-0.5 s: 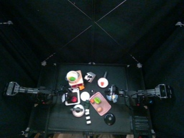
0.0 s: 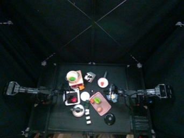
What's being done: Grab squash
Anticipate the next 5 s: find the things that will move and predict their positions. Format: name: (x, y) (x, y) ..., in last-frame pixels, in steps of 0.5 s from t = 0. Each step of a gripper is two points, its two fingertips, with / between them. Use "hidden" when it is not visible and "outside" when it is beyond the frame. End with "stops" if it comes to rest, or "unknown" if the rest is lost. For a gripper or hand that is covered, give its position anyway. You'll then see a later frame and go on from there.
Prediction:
left gripper: (73, 91)/(73, 89) (72, 94)/(73, 90) (72, 97)/(72, 91) (71, 101)/(72, 92) stops
right gripper: (103, 92)/(103, 91) (97, 92)/(99, 88) (92, 91)/(95, 86) (86, 91)/(91, 83) (81, 90)/(85, 82) (80, 90)/(84, 82) (80, 91)/(84, 83) (80, 90)/(83, 84) (80, 90)/(82, 84) stops

